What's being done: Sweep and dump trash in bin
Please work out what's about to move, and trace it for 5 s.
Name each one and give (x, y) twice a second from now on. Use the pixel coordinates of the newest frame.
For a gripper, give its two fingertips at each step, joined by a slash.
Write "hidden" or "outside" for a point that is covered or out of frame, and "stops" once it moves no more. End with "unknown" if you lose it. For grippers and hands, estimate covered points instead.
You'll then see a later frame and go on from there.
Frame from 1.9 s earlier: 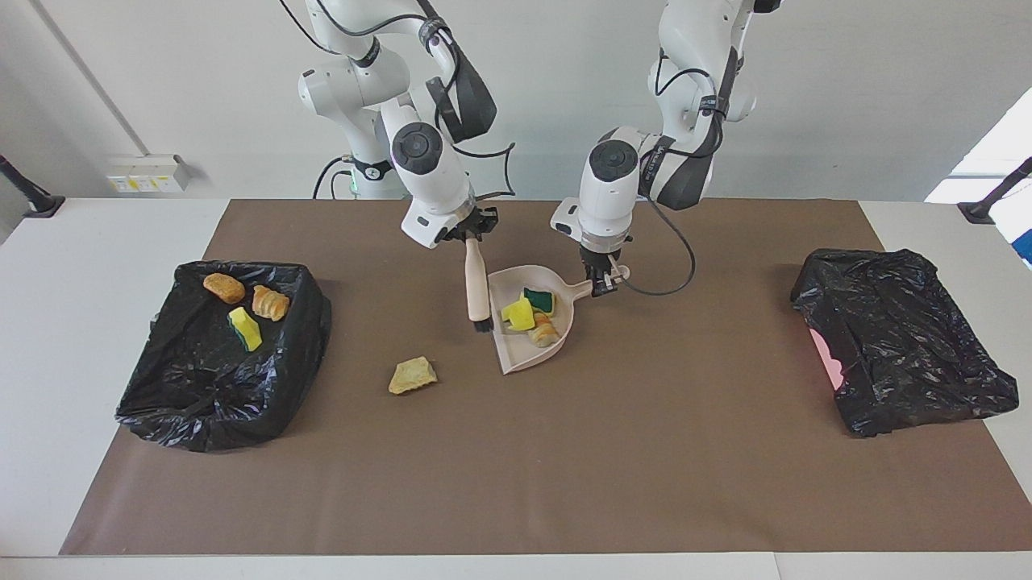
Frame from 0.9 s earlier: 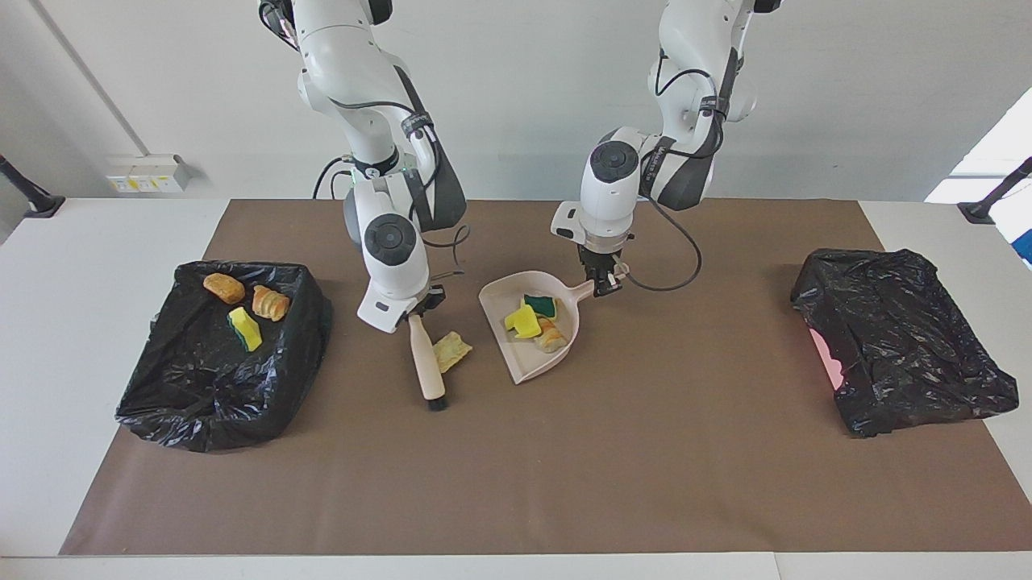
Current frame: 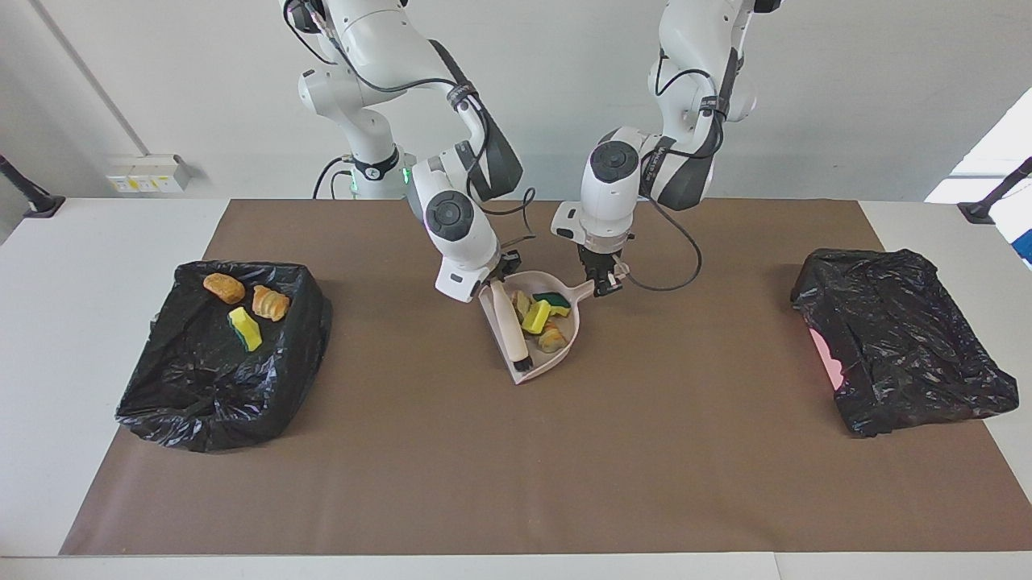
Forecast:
beige hand brush: (508, 321) (491, 315) (485, 261) (502, 235) (508, 233) (510, 243) stops
pale pink dustpan: (534, 322) (542, 328) (570, 329) (632, 322) (688, 321) (897, 289) (954, 277) (965, 275) (982, 273) (994, 268) (1002, 265)
pale yellow bread chunk: (521, 304) (517, 307) (545, 308) (604, 300) (656, 298) (853, 285) (906, 276) (895, 283) (881, 295) stops
yellow sponge piece: (535, 317) (531, 324) (559, 327) (621, 319) (678, 316) (891, 290) (948, 283) (932, 301) (904, 329) stops
green-topped yellow sponge: (553, 303) (557, 308) (586, 311) (648, 303) (704, 300) (893, 267) (945, 254) (941, 260) (932, 267) (930, 267) (912, 287)
small golden croissant: (552, 338) (556, 340) (586, 341) (651, 336) (707, 334) (923, 297) (982, 283) (962, 289) (928, 310) (922, 317) (922, 317)
robot's left gripper: (591, 285)/(598, 295) (599, 288)/(606, 299) (630, 292)/(637, 303) (723, 278)/(732, 290) (862, 259)/(878, 269) (970, 210)/(990, 215) (992, 191)/(1012, 196) (1016, 203)/outside outside outside outside
robot's right gripper: (489, 282)/(500, 278) (470, 258)/(482, 256) (472, 213)/(484, 212) (499, 198)/(510, 197) (505, 207)/(515, 207) (509, 217)/(519, 217) (499, 218)/(531, 218) (480, 236)/(521, 237) (425, 257)/(471, 259) (355, 263)/(405, 267) (301, 245)/(353, 253)

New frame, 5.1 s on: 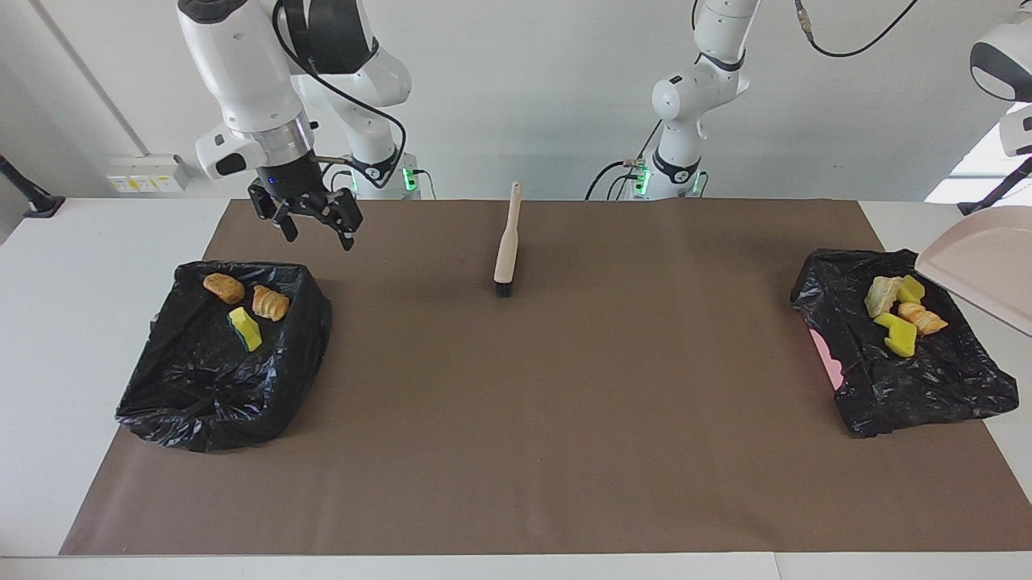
pale pink dustpan: (1003, 264) (978, 275) (892, 290) (779, 330) (655, 368) (559, 393) (534, 406) stops
robot's left gripper: outside (990, 211)/(1009, 221) (874, 246)/(891, 256) (750, 273)/(767, 279) (618, 292)/(634, 294) (547, 324)/(562, 325) (521, 343)/(536, 343) (518, 342)/(534, 342) (535, 333)/(582, 332) (657, 284)/(710, 288) (779, 238)/(840, 244)
robot's right gripper: (295, 238)/(347, 246) (253, 212)/(307, 219) (227, 212)/(284, 214) (217, 197)/(278, 196) stops

